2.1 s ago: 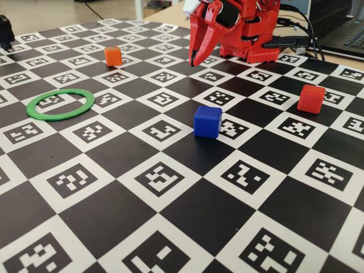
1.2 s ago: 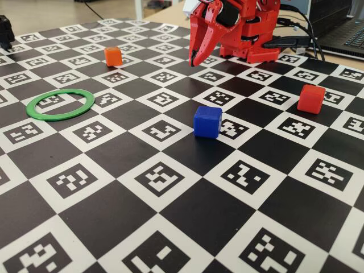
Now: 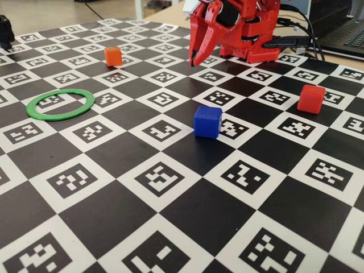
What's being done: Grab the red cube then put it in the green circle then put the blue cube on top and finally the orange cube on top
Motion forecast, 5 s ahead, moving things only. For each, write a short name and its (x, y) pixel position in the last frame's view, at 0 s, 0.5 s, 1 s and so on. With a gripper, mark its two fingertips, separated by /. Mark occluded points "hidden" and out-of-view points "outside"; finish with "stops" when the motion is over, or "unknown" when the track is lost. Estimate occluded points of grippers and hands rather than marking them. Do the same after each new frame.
red robot gripper: (195, 66)/(191, 66) (195, 66)/(191, 66) (200, 52)/(198, 52) outside outside outside (312, 43)/(332, 27) (310, 58)/(329, 44) (308, 84)/(323, 71) (306, 110)/(318, 98) (301, 116)/(312, 104)

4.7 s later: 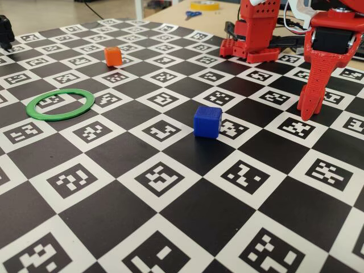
red cube: (311, 99) (303, 93) (296, 86) (276, 67) (212, 24) (162, 14) (114, 33) (79, 53) (67, 73) (63, 87) (63, 92)
red robot gripper: (305, 121)/(316, 109) (299, 112)/(309, 101) (293, 104)/(301, 94) (271, 84)/(282, 75) (202, 39)/(220, 33) (151, 29)/(171, 23) (101, 48)/(125, 42) (65, 67)/(92, 61) (53, 86)/(80, 80) (48, 101)/(76, 94) (47, 105)/(77, 98)

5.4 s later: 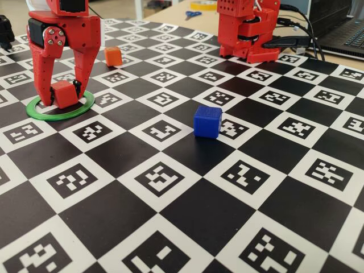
red robot gripper: (48, 106)/(79, 100) (35, 103)/(80, 94) (46, 83)/(92, 76) (78, 41)/(123, 39) (136, 15)/(176, 20) (177, 34)/(206, 37) (206, 68)/(226, 65) (207, 111)/(224, 96) (205, 132)/(220, 115) (205, 138)/(221, 119) (208, 140)/(221, 121)

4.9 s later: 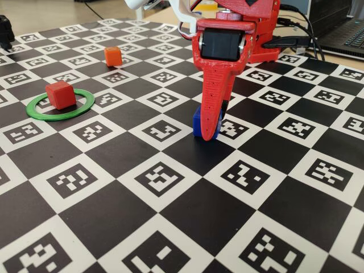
blue cube: (207, 122) (207, 121) (211, 119) (190, 98) (152, 64) (113, 29) (81, 49) (68, 63) (62, 68) (60, 70) (59, 73)
red robot gripper: (207, 140)/(221, 121) (210, 137)/(221, 121) (216, 135)/(224, 120) (192, 112)/(204, 100) (148, 75)/(167, 67) (104, 38)/(130, 34) (69, 59)/(98, 55) (55, 73)/(84, 68) (47, 77)/(77, 73) (46, 79)/(75, 75) (45, 81)/(75, 77)

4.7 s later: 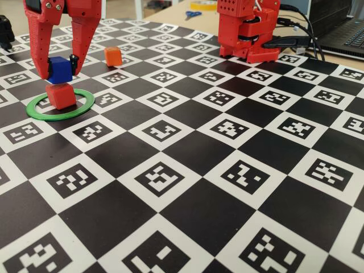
red robot gripper: (45, 79)/(75, 76) (44, 83)/(75, 78) (42, 84)/(74, 80) (23, 78)/(79, 76) (33, 53)/(95, 56) (43, 28)/(110, 36) (61, 8)/(118, 19) (68, 20)/(120, 29) (74, 36)/(123, 42) (79, 51)/(125, 54) (88, 57)/(125, 58)

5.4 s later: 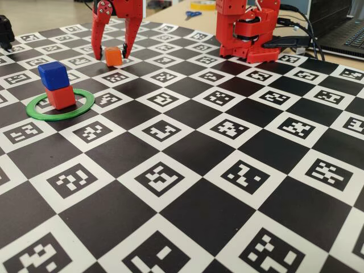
orange cube: (113, 56) (117, 56) (120, 55) (117, 47) (103, 34) (93, 33) (74, 44) (60, 47) (51, 49) (51, 52) (51, 52)
red robot gripper: (98, 60)/(125, 58) (106, 60)/(127, 58) (109, 60)/(131, 56) (105, 53)/(128, 49) (89, 40)/(116, 37) (76, 39)/(107, 36) (56, 49)/(88, 47) (42, 52)/(75, 51) (33, 53)/(67, 54) (32, 56)/(67, 57) (32, 56)/(67, 57)

